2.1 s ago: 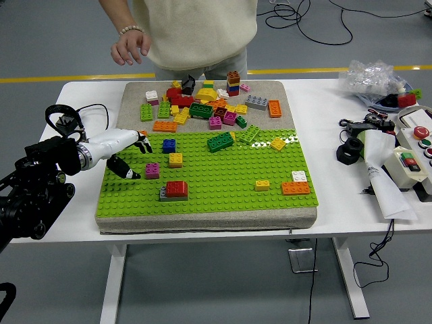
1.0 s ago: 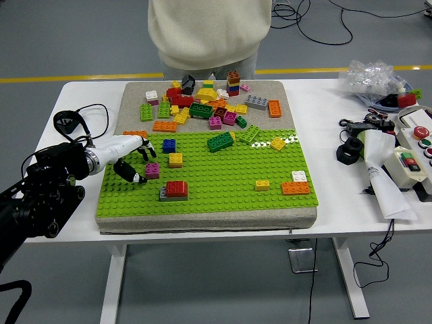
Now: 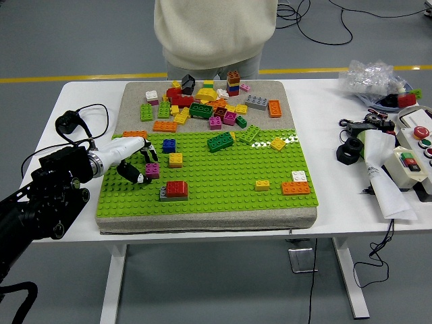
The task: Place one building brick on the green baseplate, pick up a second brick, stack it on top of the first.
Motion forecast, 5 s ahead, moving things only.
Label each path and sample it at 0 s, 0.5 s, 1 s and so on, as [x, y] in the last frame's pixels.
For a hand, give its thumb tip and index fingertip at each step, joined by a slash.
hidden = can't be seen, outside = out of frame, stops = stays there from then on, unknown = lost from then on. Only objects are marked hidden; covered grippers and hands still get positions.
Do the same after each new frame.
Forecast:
magenta square building brick: [153, 171] [153, 169] [155, 167] [153, 165] [151, 159] [150, 158] [155, 163] [164, 172] [171, 180] [174, 183] [172, 184]
white and black robot hand: [151, 180]/[157, 161] [151, 176]/[155, 161] [153, 173]/[155, 160] [152, 171]/[154, 159] [149, 165]/[150, 151] [148, 164]/[149, 151] [154, 170]/[155, 156] [162, 178]/[163, 165] [168, 186]/[170, 172] [172, 190]/[174, 176] [171, 190]/[172, 176]

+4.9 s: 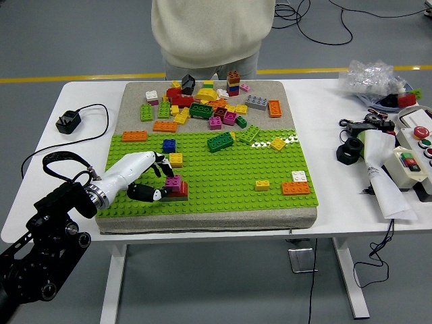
white and black robot hand: [171, 190]/[172, 176] [170, 191]/[171, 177] [170, 190]/[171, 177] [170, 191]/[171, 176] [169, 192]/[174, 175] [171, 191]/[176, 173] [171, 191]/[177, 171] [171, 185]/[174, 163] [174, 188]/[169, 163] [177, 191]/[169, 167] [175, 197]/[168, 174]
human hand on the left: outside outside outside outside outside [155, 38]/[155, 43] outside outside outside outside [259, 11]/[268, 5]
human hand on the right: outside outside outside outside outside [292, 38]/[297, 38] [239, 15]/[247, 16] [221, 7]/[226, 12] [217, 5]/[221, 10] [216, 11]/[219, 16] [213, 40]/[211, 48]

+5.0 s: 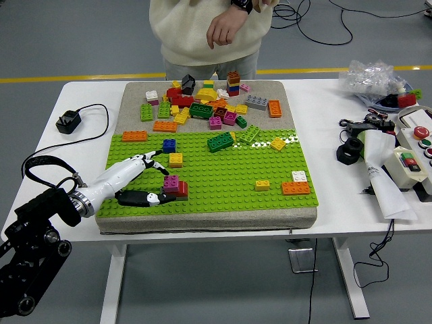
white and black robot hand: [175, 197]/[168, 174] [178, 205]/[171, 182] [182, 205]/[174, 182] [182, 204]/[175, 182] [181, 203]/[174, 181] [178, 184]/[171, 164] [157, 136]/[149, 108] [112, 72]/[105, 47] [76, 61]/[86, 33] [49, 54]/[69, 22] [42, 50]/[61, 19]
human hand on the left: [259, 11]/[268, 5] outside [172, 55]/[167, 63] outside outside outside outside outside outside outside outside
human hand on the right: [213, 40]/[211, 48] [222, 59]/[219, 66] [264, 39]/[267, 36] outside outside outside outside [76, 72]/[82, 74] outside outside outside

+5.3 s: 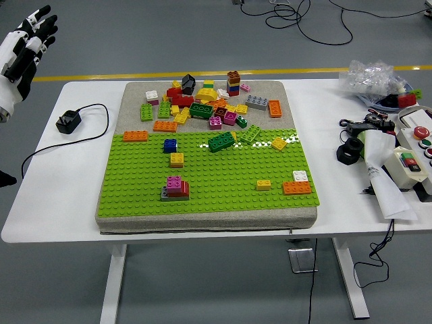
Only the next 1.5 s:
white and black robot hand: [38, 49]/[57, 18] [43, 59]/[60, 28] [42, 63]/[59, 34] [41, 63]/[58, 34]

